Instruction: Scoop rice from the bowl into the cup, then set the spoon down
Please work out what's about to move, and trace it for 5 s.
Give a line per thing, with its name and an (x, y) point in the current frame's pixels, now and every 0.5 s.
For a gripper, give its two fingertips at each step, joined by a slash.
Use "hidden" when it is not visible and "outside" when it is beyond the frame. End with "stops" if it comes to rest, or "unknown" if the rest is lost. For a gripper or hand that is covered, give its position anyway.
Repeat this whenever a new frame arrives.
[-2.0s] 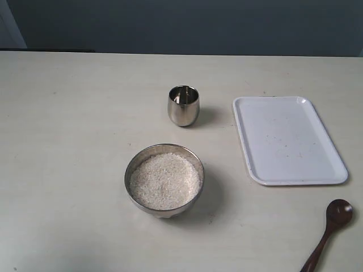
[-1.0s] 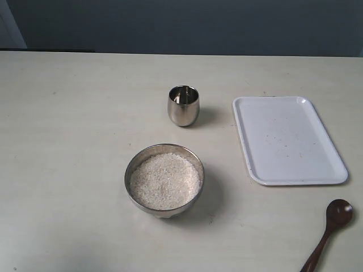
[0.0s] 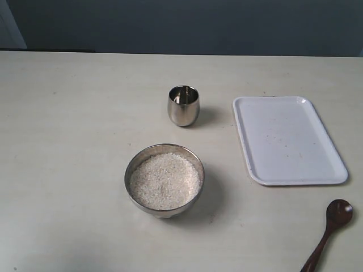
robot's right gripper: outside outside outside (327, 231)/(327, 231) (286, 179)/(314, 207) (318, 209)/(351, 237) (309, 234)/(340, 264) (311, 235)/(341, 262) (300, 238)/(332, 263) (296, 261)/outside (297, 244)/(331, 268)

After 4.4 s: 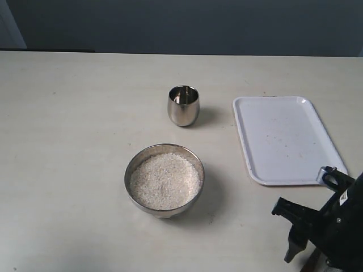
robot's right gripper: (285, 260)/outside (297, 245)/(331, 269) (303, 260)/outside (299, 249)/(324, 269) (301, 251)/(326, 270) (300, 249)/(324, 268) (296, 253)/(319, 270) (296, 256)/outside (303, 265)/outside outside (362, 158)/outside

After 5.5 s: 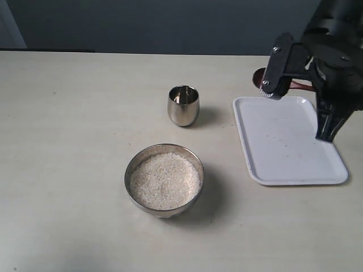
dark red wooden spoon: (295, 84) hidden hidden hidden hidden (209, 146) (205, 152) hidden hidden (196, 174) (197, 176)
robot's right gripper: (342, 106)/(346, 94) (291, 119)/(290, 108) (267, 117)/(264, 106) (249, 132)/(244, 122) (244, 134)/(239, 124) (236, 137)/(230, 128) (232, 142)/(225, 133) (227, 158)/(220, 149) (221, 159)/(215, 149) (226, 172)/(222, 161) (230, 175)/(227, 164)

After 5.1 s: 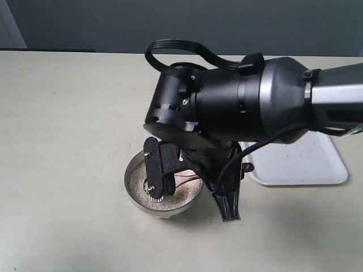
dark red wooden spoon: (197, 176) (209, 166) (212, 165) (212, 151) (212, 138) (219, 131) (212, 108) (218, 100) (217, 84) (214, 77) (218, 78)
robot's right gripper: (231, 179)/(228, 168) (241, 174)/(240, 162) (243, 173)/(241, 162) (249, 159)/(247, 148) (240, 148)/(240, 138) (251, 144)/(251, 134) (233, 125)/(234, 116) (250, 108)/(252, 100) (239, 106)/(241, 99) (233, 99)/(236, 92) (240, 95)/(243, 88)

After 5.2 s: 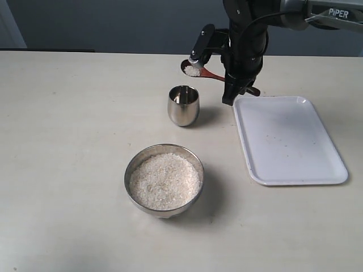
dark red wooden spoon: (220, 78) (214, 85) (218, 90) (218, 89) (216, 88) (214, 88) (216, 89) (217, 87) hidden hidden hidden
robot's right gripper: (239, 94)/(242, 87) (235, 103)/(237, 95) (234, 101)/(237, 94) (239, 104)/(241, 97) (238, 98)/(240, 90) (232, 98)/(235, 90) (239, 101)/(241, 92) (239, 93)/(241, 85) (231, 95)/(233, 86) (238, 86)/(240, 77) (234, 82)/(236, 73)

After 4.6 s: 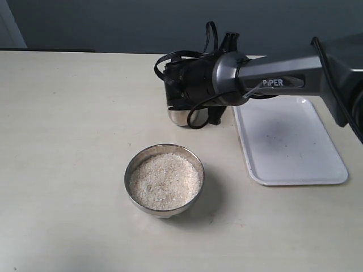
dark red wooden spoon: hidden hidden hidden (205, 83) hidden hidden (258, 69) (290, 93) (277, 123) (261, 141) (260, 141)
robot's right gripper: (236, 85)/(238, 75) (231, 85)/(234, 76) (224, 105)/(229, 96) (223, 107)/(227, 99) (244, 22)/(247, 12) outside (258, 75)/(266, 68) (292, 116)/(302, 115) (284, 139)/(301, 138) (284, 138)/(302, 136) (292, 75)/(308, 74)

